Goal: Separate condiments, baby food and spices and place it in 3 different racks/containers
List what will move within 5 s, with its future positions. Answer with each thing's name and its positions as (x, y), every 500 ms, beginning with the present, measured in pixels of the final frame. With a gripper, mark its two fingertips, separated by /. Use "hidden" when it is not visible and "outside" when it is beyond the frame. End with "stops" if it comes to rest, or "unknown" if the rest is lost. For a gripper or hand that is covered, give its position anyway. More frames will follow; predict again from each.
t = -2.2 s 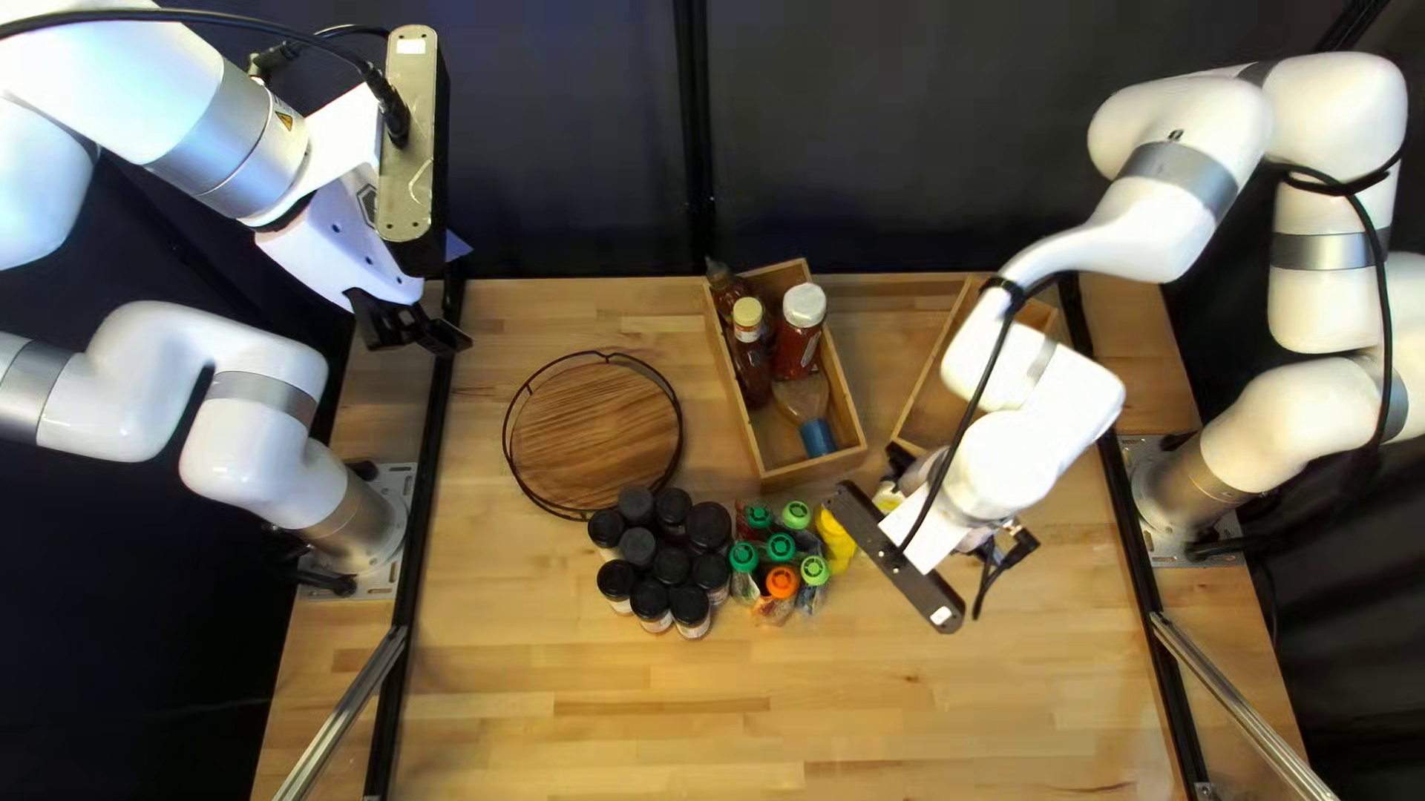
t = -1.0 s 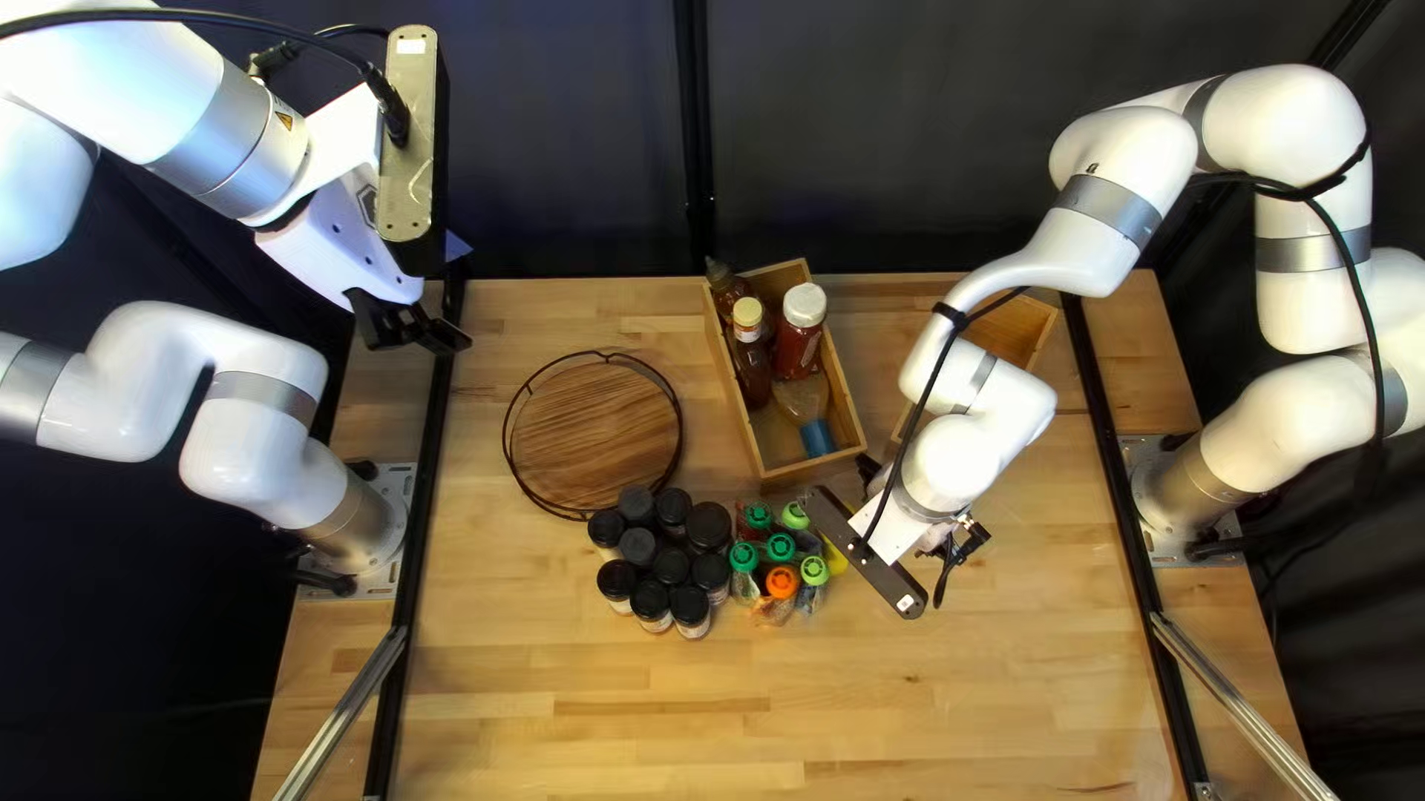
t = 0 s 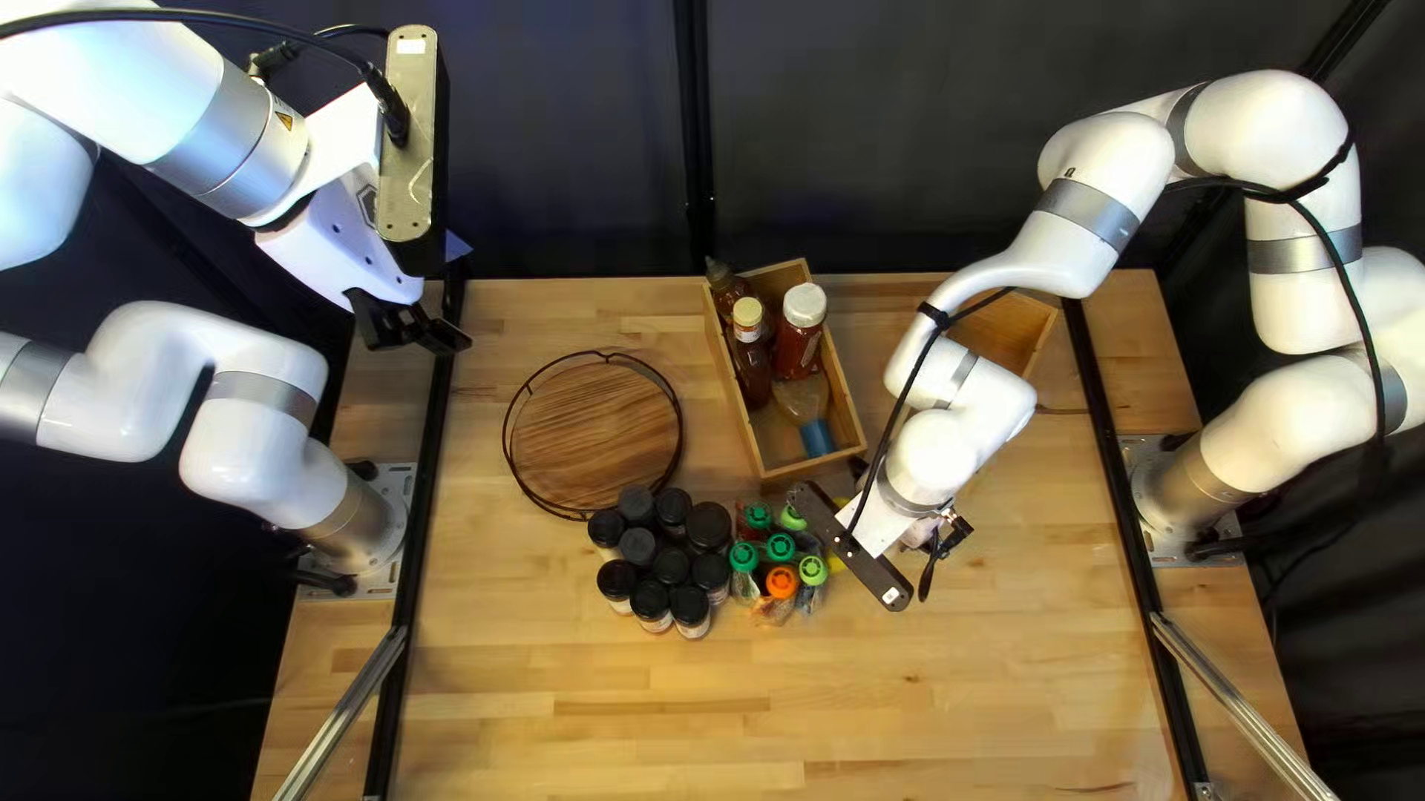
white mayonnaise bottle with blue cap: hidden (904, 556) (904, 556) (904, 556) (904, 556) (904, 556) (904, 556) (917, 535) (920, 449) (915, 390) (879, 405)
robot's right gripper: (880, 521)/(880, 520) (893, 514)/(893, 514) (960, 510)/(907, 446) (978, 568)/(940, 495) (961, 577)/(932, 507) (958, 579)/(931, 512) (941, 544)/(941, 544) (967, 523)/(967, 523) (982, 445)/(982, 445) (945, 370)/(945, 370) (922, 376)/(922, 376)

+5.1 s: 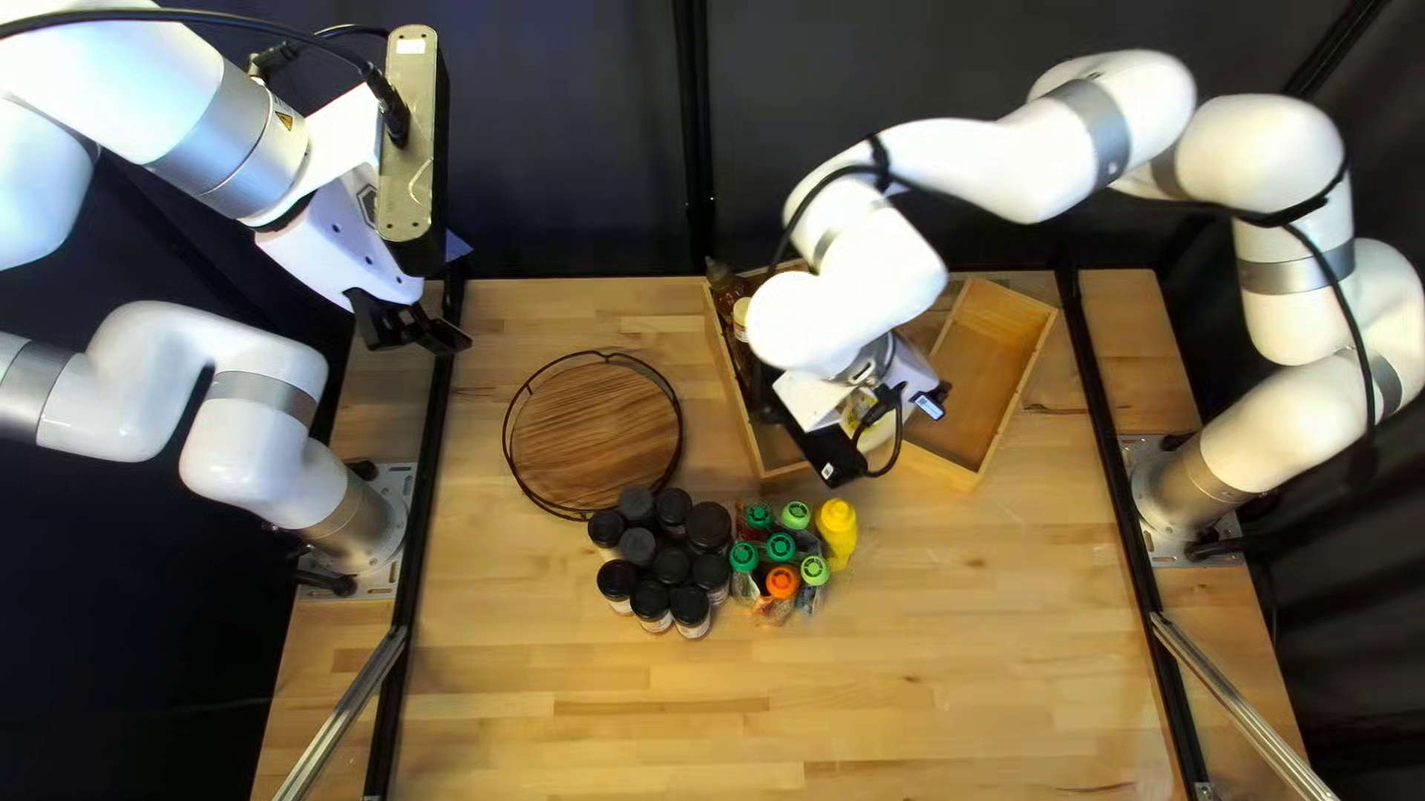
white mayonnaise bottle with blue cap: (873, 407) hidden hidden hidden hidden hidden hidden (804, 427) stops
yellow mustard bottle: (835, 534) (835, 534) (835, 534) (835, 534) (835, 534) (835, 534) hidden hidden (835, 534) (839, 532) (875, 479)
robot's right gripper: (918, 376)/(918, 376) (895, 368)/(895, 368) (890, 376)/(890, 376) (877, 401)/(866, 379) (884, 422)/(843, 365) (898, 419)/(858, 358) (912, 508)/(868, 440) (870, 540)/(836, 467) (859, 551)/(827, 481) (835, 520)/(835, 520) (871, 479)/(871, 479)

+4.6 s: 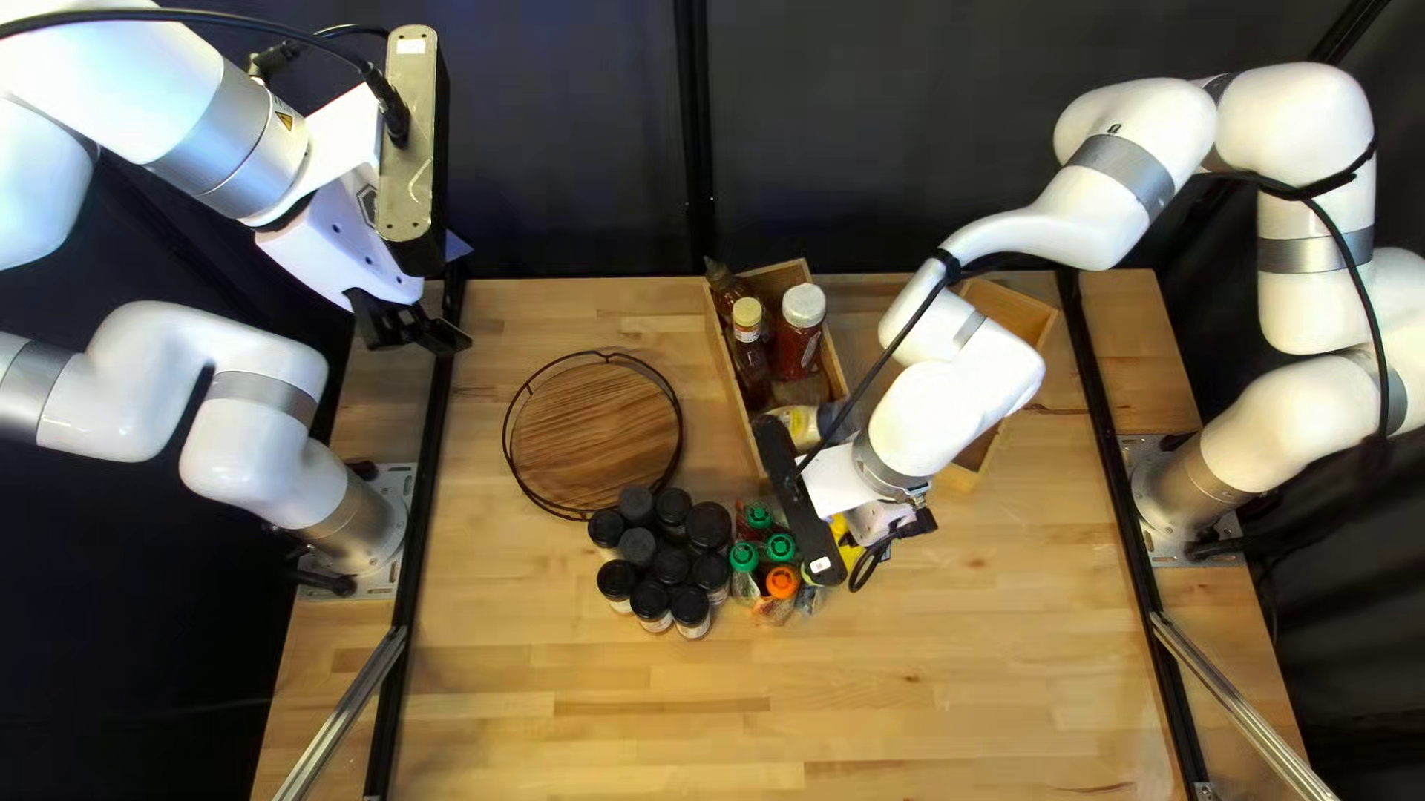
yellow mustard bottle: (839, 532) (880, 472) (857, 318) (795, 232) (783, 239) (781, 257) (785, 274) (795, 289) stops
robot's right gripper: (837, 519)/(837, 519) (876, 461)/(876, 461) (867, 274)/(867, 274) (793, 184)/(793, 184) (786, 204)/(786, 204) (781, 226)/(781, 226) (777, 242)/(777, 242) (767, 273)/(793, 209) (793, 273)/(810, 203) (882, 338)/(874, 253) (1014, 352)/(999, 253)

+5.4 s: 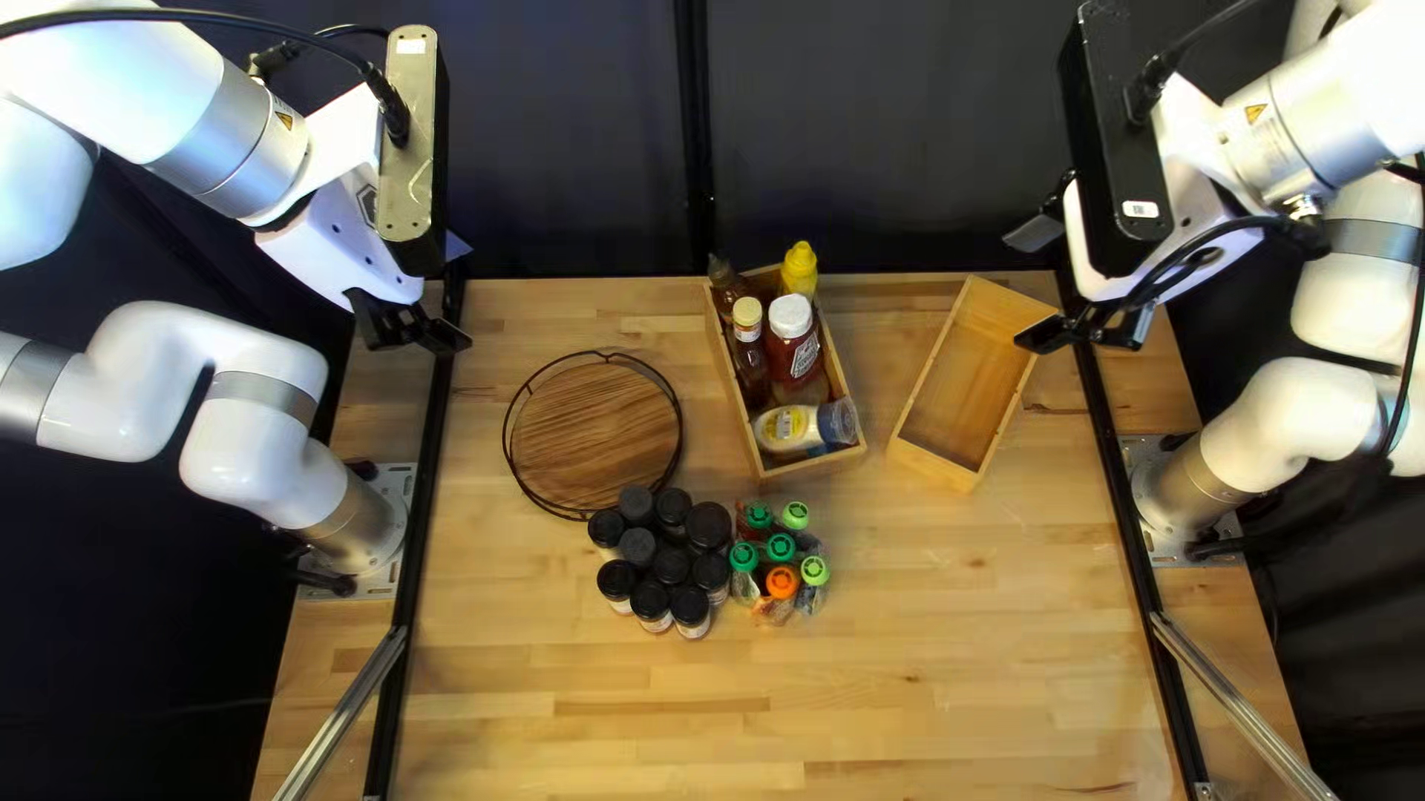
robot's left gripper: (454, 252)/(452, 342) (454, 252)/(452, 342) (454, 252)/(452, 342) (485, 277)/(486, 365) (565, 384)/(562, 477) (662, 471)/(646, 565) (707, 480)/(689, 563) (715, 485)/(698, 561) (716, 490)/(700, 564) (707, 531)/(707, 531) (695, 500)/(695, 500)

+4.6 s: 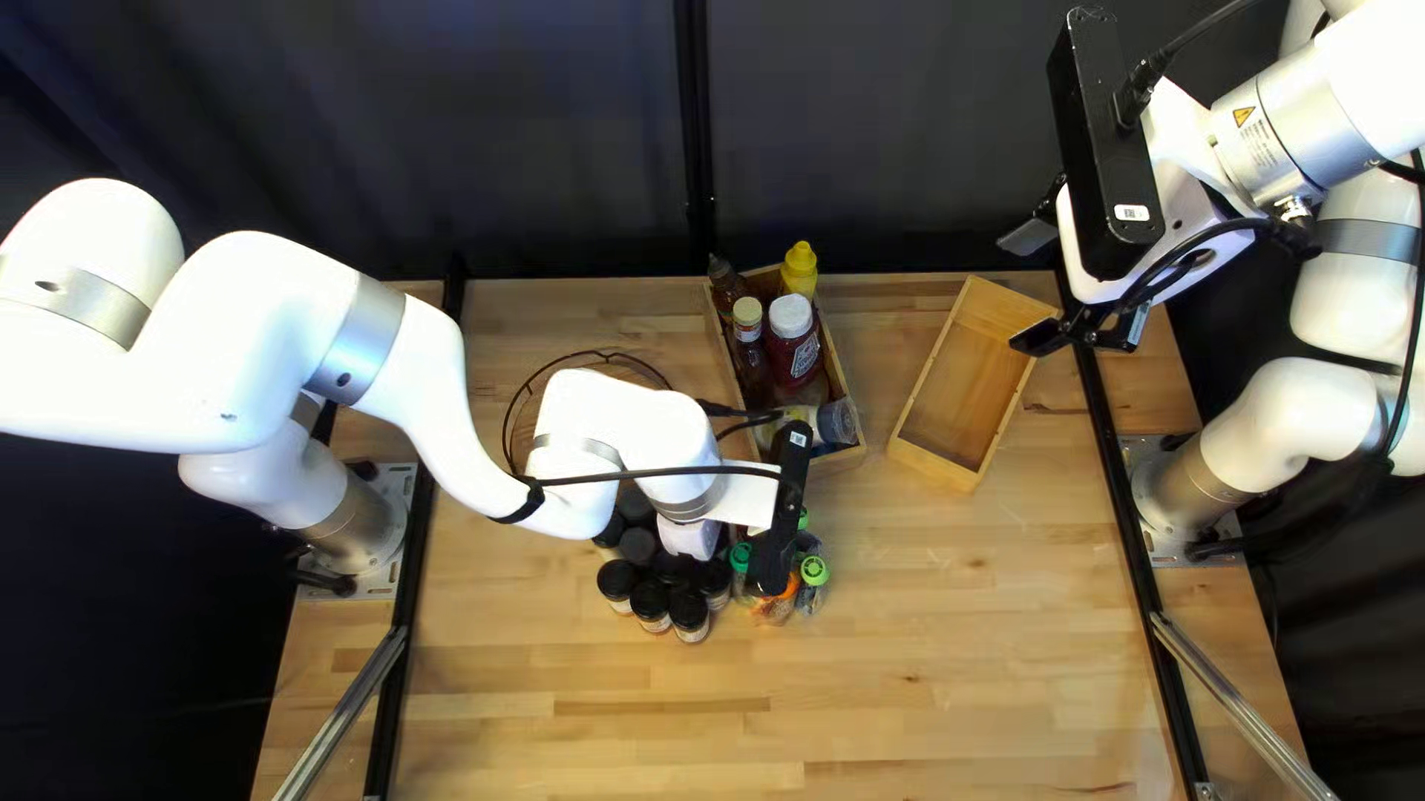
large black-lidded spice jar: (708, 536) (693, 505) (645, 456) (598, 406) (550, 356) (559, 369) (568, 382) (570, 385) hidden hidden hidden
robot's left gripper: (706, 530)/(706, 530) (692, 494)/(692, 494) (633, 423)/(633, 423) (540, 342)/(540, 342) (542, 340)/(542, 340) (561, 361)/(561, 364) (562, 347)/(567, 402) (578, 362)/(580, 431) (645, 422)/(658, 498) (667, 447)/(681, 520) (659, 448)/(674, 517)

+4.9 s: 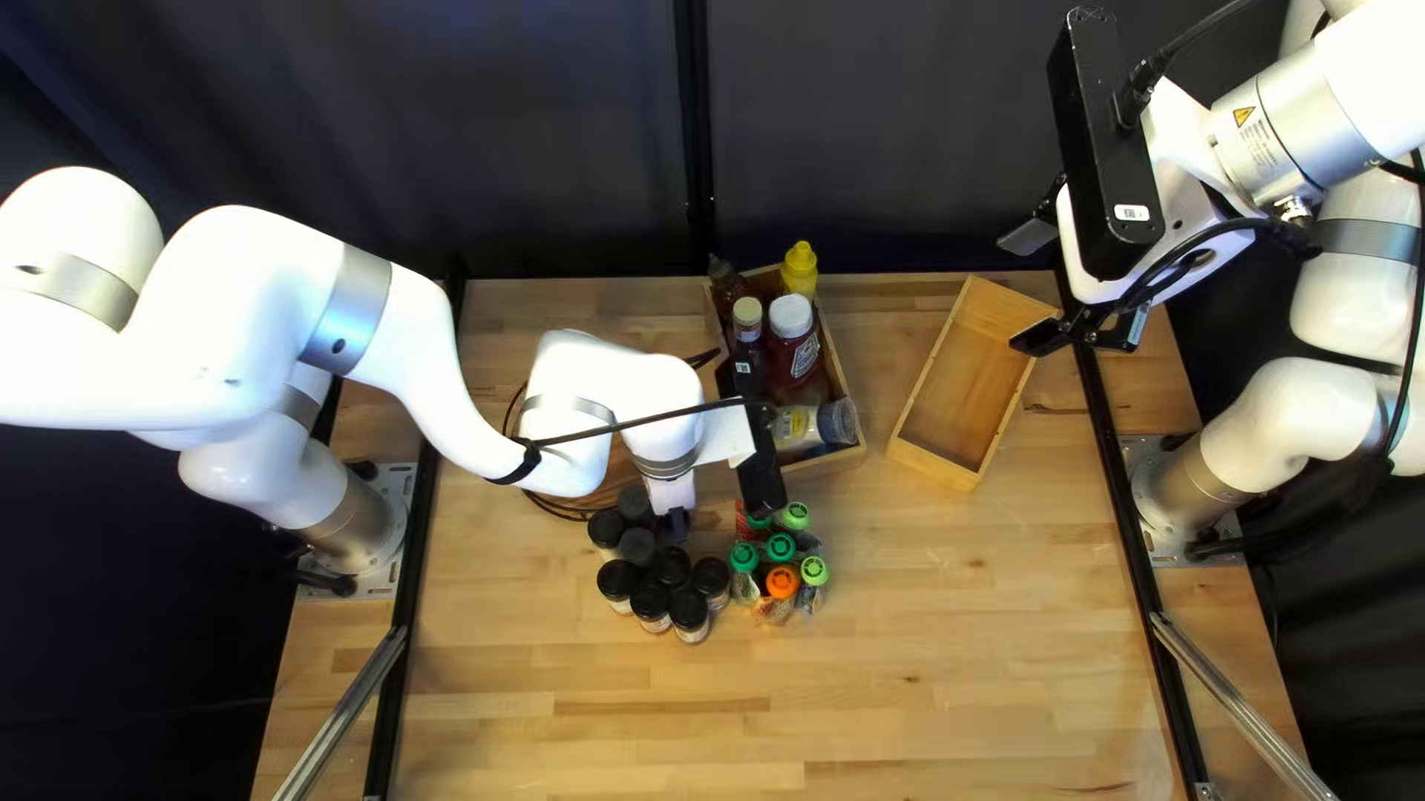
small black-lidded spice jar: (672, 501) (672, 501) (664, 481) (644, 430) (630, 390) (628, 392) hidden hidden hidden hidden hidden
robot's left gripper: (660, 448)/(675, 517) (667, 483)/(668, 487) (667, 477)/(668, 479) (637, 403)/(637, 404) (620, 371)/(620, 372) (618, 379)/(619, 382) (609, 356)/(635, 416) (627, 380)/(647, 450) (677, 485)/(666, 565) (656, 508)/(600, 567) (653, 459)/(588, 501)

